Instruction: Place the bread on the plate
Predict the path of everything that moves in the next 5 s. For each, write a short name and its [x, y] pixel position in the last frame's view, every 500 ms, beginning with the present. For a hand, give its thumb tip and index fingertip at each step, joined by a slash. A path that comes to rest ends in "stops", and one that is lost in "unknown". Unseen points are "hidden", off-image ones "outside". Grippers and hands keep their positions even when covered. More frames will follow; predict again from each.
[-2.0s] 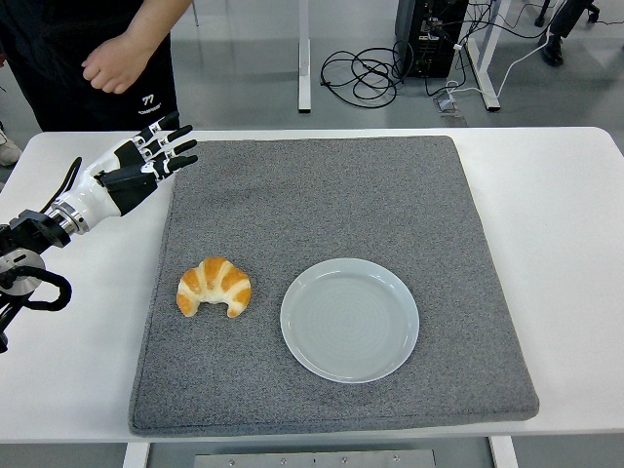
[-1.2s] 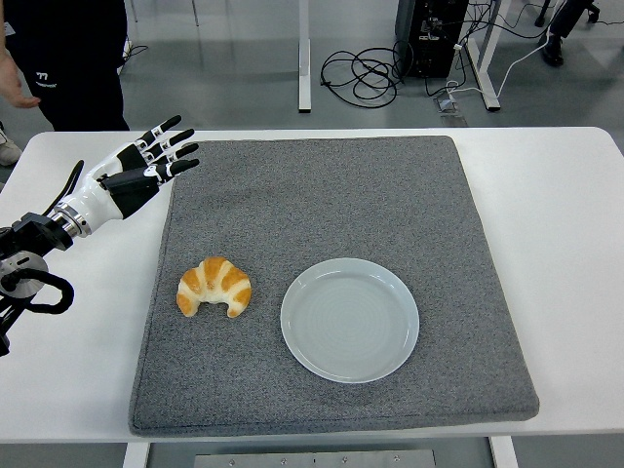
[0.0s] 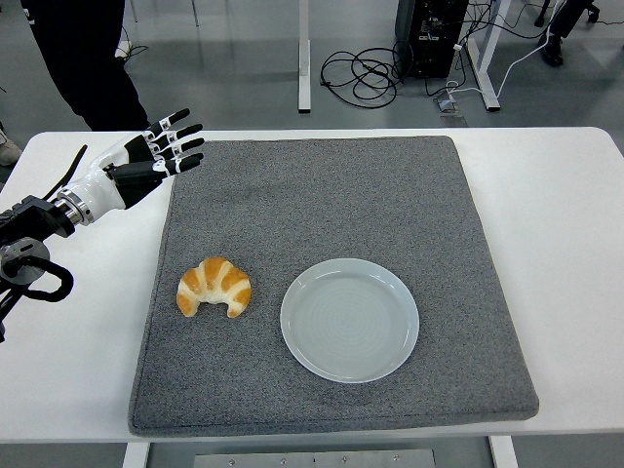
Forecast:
croissant: [214, 286] [214, 286] [214, 286] [214, 286] [214, 286] [214, 286] [214, 286] [214, 286] [215, 286] [212, 261] [202, 216]
robot hand: [203, 156]/[189, 111] [220, 146]/[219, 77] [228, 203]/[258, 115] [194, 250]/[246, 159] [185, 277]/[235, 193] [218, 296]/[259, 214] [213, 315]/[254, 234] [219, 309]/[255, 234] [225, 307]/[255, 253] [225, 278]/[249, 242] [216, 231]/[238, 202]
human hand on the right: outside outside [19, 22]/[5, 27] [96, 66]/[86, 76] [139, 67]/[131, 77] [96, 55]/[89, 63] [54, 43]/[48, 52] [46, 1]/[43, 7] [54, 3]/[48, 16] [61, 3]/[56, 18] [66, 2]/[62, 16]

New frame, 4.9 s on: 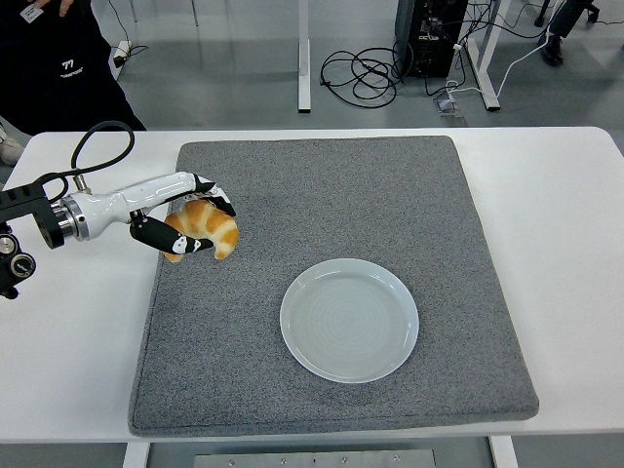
croissant: [200, 229] [208, 168] [317, 159] [394, 238] [381, 287] [367, 310] [362, 308] [357, 307] stops
robot hand: [214, 244]/[235, 214] [223, 185]/[247, 156] [329, 178]/[362, 151] [404, 258]/[441, 237] [392, 305]/[424, 285] [377, 328]/[408, 307] [373, 324]/[406, 295] [363, 321]/[402, 283] [359, 294]/[400, 243] [357, 202]/[384, 140] [304, 96]/[306, 34]
human hand on the right: [66, 2]/[62, 16] [65, 4]/[61, 19] [64, 4]/[59, 20] [68, 3]/[64, 17] [69, 3]/[65, 18] [72, 3]/[68, 17] [77, 2]/[74, 12] stops

